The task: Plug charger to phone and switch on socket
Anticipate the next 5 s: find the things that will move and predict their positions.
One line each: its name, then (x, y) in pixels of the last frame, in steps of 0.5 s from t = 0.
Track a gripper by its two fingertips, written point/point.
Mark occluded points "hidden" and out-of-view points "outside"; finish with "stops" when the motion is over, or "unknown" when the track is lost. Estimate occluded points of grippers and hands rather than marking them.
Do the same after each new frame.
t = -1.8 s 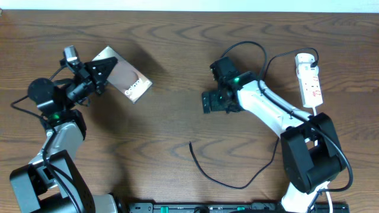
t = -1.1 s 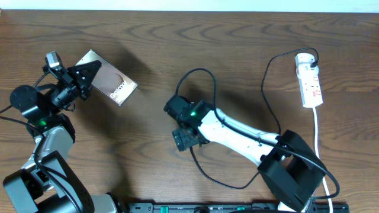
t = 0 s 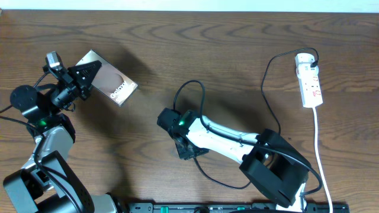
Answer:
Galaxy smartphone: (107, 78) (107, 78) (107, 78) (107, 78) (118, 79) (123, 78) (127, 77) (128, 77) (129, 78) stops
black charger cable: (259, 125) (261, 125) (262, 125) (259, 121) (248, 115) (243, 112) (239, 109) stops
robot's left gripper: (100, 64)/(99, 63) (100, 64)/(99, 63) (100, 64)/(99, 63) (100, 64)/(100, 64) (114, 63)/(114, 63) (122, 62)/(122, 62) (123, 61)/(123, 61) (125, 61)/(125, 61) stops
robot's right gripper: (190, 153)/(199, 150) (193, 152)/(197, 151) (195, 150)/(195, 150) (190, 142)/(190, 142) (174, 131)/(174, 131) (159, 120)/(159, 120) (157, 119)/(157, 119) (156, 116)/(156, 116) (156, 115)/(156, 115) stops

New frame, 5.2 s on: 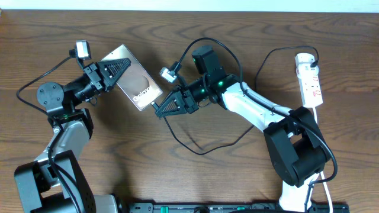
Galaxy smartphone: (132, 78) (131, 76) (129, 75) (126, 78) (124, 80) (119, 81) (119, 82) (121, 85) (124, 92) (129, 103) (131, 116)
black charger cable: (239, 107) (238, 106) (237, 106) (235, 106) (234, 107) (232, 106) (232, 107) (233, 109) (235, 112) (237, 115) (239, 118)
robot's left gripper: (129, 61)/(129, 61) (127, 59)/(127, 59) (127, 59)/(127, 59) (132, 65)/(132, 65) (130, 66)/(130, 66) (116, 65)/(116, 65) (116, 65)/(116, 65) (118, 69)/(118, 69) (121, 76)/(121, 76) (126, 90)/(126, 90) (125, 108)/(125, 107)
robot's right gripper: (157, 114)/(157, 114) (155, 110)/(155, 110) (155, 109)/(155, 109) (155, 110)/(152, 105) (158, 108)/(154, 100) (172, 85)/(176, 82) (178, 89)/(189, 87) (184, 92)/(200, 90) (187, 92)/(206, 90) (190, 92)/(210, 90) (193, 88)/(216, 86)

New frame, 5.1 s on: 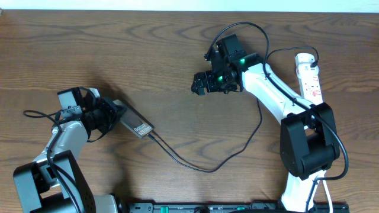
Galaxy smartphone: (131, 118) (133, 127) (135, 131) (137, 130) (139, 130) stops
robot's left gripper: (124, 109)/(125, 108) (125, 118)/(126, 117) (126, 124)/(128, 120) (127, 126)/(131, 119) (127, 127)/(132, 117) (127, 131)/(133, 119) (127, 133)/(134, 121) (128, 137)/(135, 124) (127, 135)/(134, 121) (111, 116)/(125, 101) (105, 104)/(122, 94)
robot's right gripper: (193, 89)/(215, 86) (193, 88)/(216, 86) (193, 88)/(216, 86) (193, 88)/(216, 86) (193, 88)/(216, 86) (193, 88)/(216, 86) (193, 89)/(216, 86) (193, 89)/(216, 86) (193, 89)/(216, 87) (194, 89)/(218, 86) (230, 61)/(262, 60)

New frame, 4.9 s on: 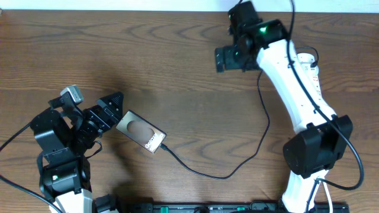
robot's right gripper: (221, 66)/(250, 64) (291, 49)/(324, 59) (303, 54)/(333, 62) (307, 53)/(339, 60) (327, 47)/(360, 53) (312, 60)/(340, 62) (303, 66)/(329, 69) (295, 73)/(318, 78) (294, 71)/(317, 77) stops

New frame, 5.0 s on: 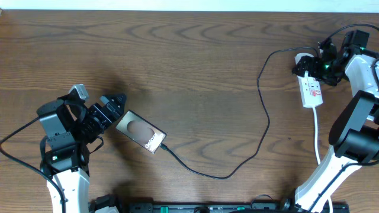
robot's left gripper: (110, 108)/(125, 95) (110, 109)/(125, 96) (110, 109)/(125, 96) (110, 109)/(125, 96) (110, 109)/(125, 96) (110, 109)/(125, 96) (110, 109)/(125, 96) (110, 109)/(125, 96) (112, 109)/(128, 97) (98, 101)/(123, 94) (97, 114)/(126, 112)
robot's right gripper: (294, 70)/(316, 77) (294, 72)/(316, 78) (293, 71)/(315, 78) (292, 71)/(313, 78) (299, 73)/(319, 81) (311, 64)/(339, 76) (303, 65)/(331, 81) stops

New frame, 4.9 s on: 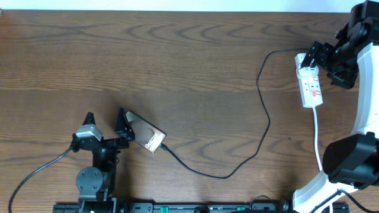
robot's left gripper: (95, 113)/(123, 109) (102, 122)/(131, 121) stops
robot's right gripper: (303, 65)/(331, 81) (303, 65)/(331, 81) (303, 65)/(331, 81) (303, 65)/(331, 81) (306, 66)/(335, 81) (285, 35)/(314, 45) (255, 76)/(288, 72) (268, 114)/(299, 113) (270, 121)/(301, 121) stops

